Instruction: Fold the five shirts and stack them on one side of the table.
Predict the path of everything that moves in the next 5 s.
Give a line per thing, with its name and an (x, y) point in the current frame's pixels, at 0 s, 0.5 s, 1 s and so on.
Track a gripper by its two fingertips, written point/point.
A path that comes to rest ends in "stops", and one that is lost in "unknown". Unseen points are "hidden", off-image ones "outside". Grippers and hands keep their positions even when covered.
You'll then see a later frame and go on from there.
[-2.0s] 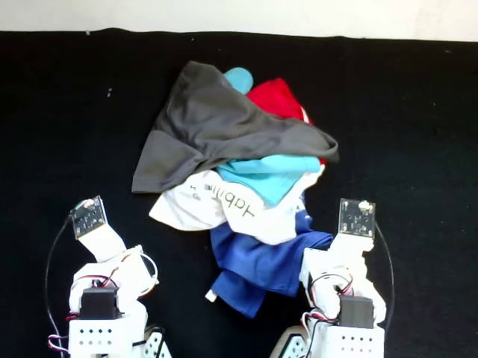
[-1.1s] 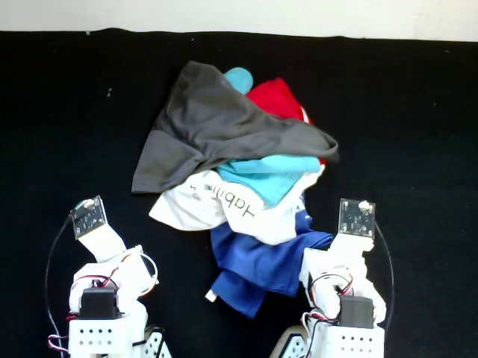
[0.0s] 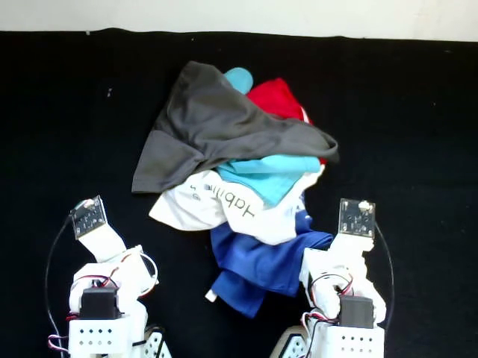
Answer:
turquoise shirt: (256, 146) (256, 146) (256, 146) (256, 146) (256, 146) (256, 146) (256, 146) (256, 146) (256, 146) (253, 146) (246, 147)
left gripper: (139, 282)/(145, 279) (139, 282)/(145, 279) (139, 282)/(145, 279) (138, 276)/(146, 269) (133, 266)/(162, 245) (131, 256)/(182, 226) (138, 245)/(189, 217) (152, 226)/(209, 207) (172, 203)/(236, 196) (193, 186)/(249, 185) (213, 177)/(238, 177)

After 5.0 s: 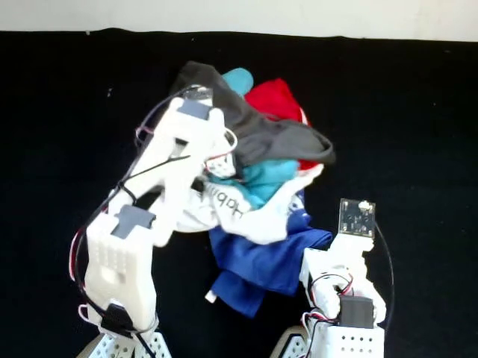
gray shirt: (226, 129) (189, 125) (39, 155) (29, 168) (27, 171) stops
turquoise shirt: (246, 147) (178, 152) (66, 155) (41, 166) (35, 169) (35, 170) (34, 172) (34, 172) hidden hidden (34, 172)
white shirt: (235, 201) (223, 197) (223, 197) (223, 197) (223, 197) (223, 197) (224, 195) (229, 186) (152, 179) (76, 171) (64, 189)
red shirt: (264, 134) (263, 136) (263, 136) (263, 136) (263, 136) (263, 136) (262, 135) (258, 130) (138, 123) (18, 116) (14, 131)
left gripper: (213, 177)/(238, 177) (118, 145)/(127, 144) outside outside outside outside (198, 174)/(251, 173) (212, 154)/(223, 154) outside outside outside
right gripper: (323, 252)/(330, 253) (323, 252)/(330, 253) (323, 252)/(330, 253) (323, 252)/(330, 253) (323, 252)/(330, 253) (323, 252)/(330, 253) (323, 252)/(330, 253) (323, 252)/(330, 253) (323, 252)/(330, 253) (323, 252)/(330, 253) (319, 222)/(326, 224)

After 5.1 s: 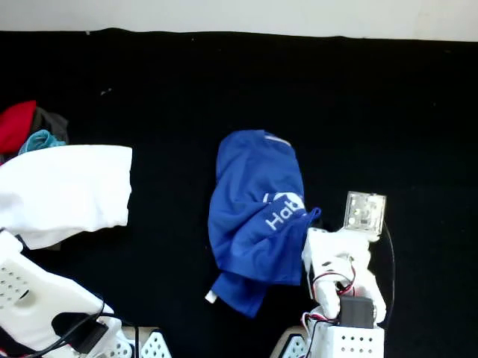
turquoise shirt: (34, 172) (34, 172) (34, 172) (34, 172) (34, 172) (26, 167) hidden hidden (25, 166) stops
white shirt: (61, 192) (61, 192) (60, 192) (60, 192) (43, 200) (31, 209) stops
blue printed shirt: (258, 222) (259, 222) (260, 224) (260, 224) (260, 224) (260, 224) (260, 224) (265, 221) (271, 217) (286, 197) (307, 190)
left gripper: outside outside outside (124, 164)/(146, 161) (60, 200)/(71, 195) (26, 209)/(50, 199) (52, 193)/(75, 181) (82, 203)/(106, 195) (111, 222)/(135, 218) (168, 240)/(190, 244) (210, 253)/(229, 262)
right gripper: (318, 216)/(326, 218) (328, 194)/(338, 196) (344, 165)/(355, 167) (356, 163)/(366, 163) (353, 166)/(364, 166) (277, 186)/(296, 179) (221, 199)/(248, 184) (229, 177)/(249, 165) (252, 146)/(263, 142) (315, 113)/(323, 113) (357, 108)/(375, 112)

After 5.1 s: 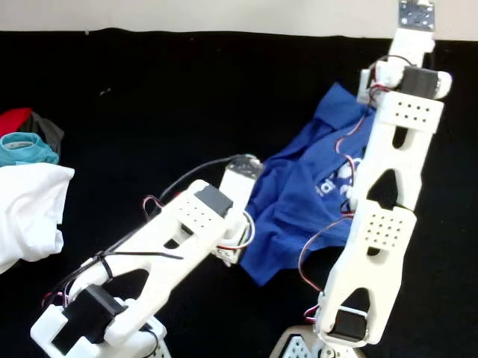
blue printed shirt: (311, 189) (311, 189) (311, 189) (311, 188) (302, 182) (274, 169) (237, 154) (237, 152) (237, 158) (238, 166) (239, 174)
left gripper: (217, 255)/(235, 265) (239, 264)/(258, 275) (252, 272)/(268, 283) (252, 269)/(262, 276) (229, 225)/(237, 229) (178, 179)/(187, 180) (119, 147)/(127, 145) (119, 147)/(127, 145) (130, 168)/(138, 167) (144, 195)/(152, 195) (161, 210)/(171, 212)
right gripper: (364, 109)/(384, 113) (391, 110)/(410, 116) (411, 110)/(429, 118) (411, 122)/(430, 129) (407, 134)/(426, 140) (345, 174)/(368, 170) (243, 234)/(272, 215) (244, 225)/(252, 219) (266, 212)/(274, 208) (291, 205)/(299, 202) (310, 206)/(318, 203)

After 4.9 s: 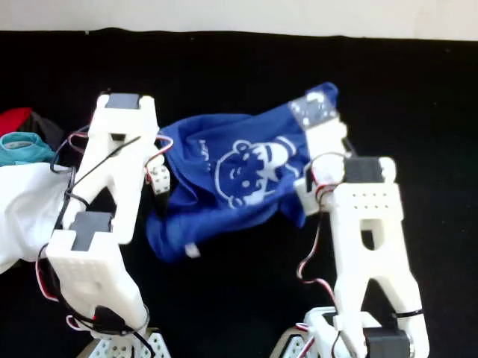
blue printed shirt: (239, 173) (240, 177) (240, 177) (239, 176) (237, 174) (236, 173) (235, 172) (235, 172) (235, 172) (236, 165) (233, 162)
left gripper: (155, 216)/(164, 218) (185, 189)/(198, 193) (202, 211)/(215, 217) (190, 224)/(204, 230) (172, 235)/(186, 242) (153, 246)/(168, 253) (157, 244)/(174, 250) (179, 247)/(199, 254) (189, 251)/(200, 256) (163, 223)/(171, 226) (122, 207)/(130, 207)
right gripper: (311, 200)/(319, 197) (308, 230)/(316, 227) (313, 229)/(321, 226) (319, 214)/(327, 211) (326, 196)/(334, 193) (333, 178)/(341, 176) (330, 170)/(339, 168) (329, 170)/(338, 168) (329, 170)/(338, 168) (325, 172)/(334, 169) (279, 207)/(288, 204)

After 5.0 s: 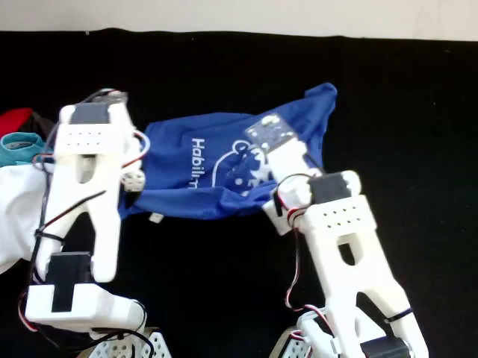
blue printed shirt: (233, 162) (235, 170) (239, 177) (238, 177) (234, 177) (225, 178) (218, 178) (219, 179) (223, 164) (234, 143) (258, 119)
left gripper: (122, 207)/(130, 207) (108, 206)/(115, 205) (104, 207)/(111, 205) (103, 207)/(111, 205) (96, 204)/(104, 203) (82, 199)/(89, 196) (71, 195)/(78, 191) (73, 195)/(80, 192) (91, 182)/(99, 179) (104, 158)/(112, 154) (81, 115)/(89, 109)
right gripper: (279, 207)/(288, 204) (272, 220)/(285, 213) (276, 237)/(295, 226) (272, 261)/(294, 247) (264, 264)/(284, 251) (266, 263)/(279, 255) (268, 263)/(276, 258) (270, 267)/(278, 262) (304, 203)/(311, 199) (352, 126)/(361, 123) (411, 73)/(424, 71)

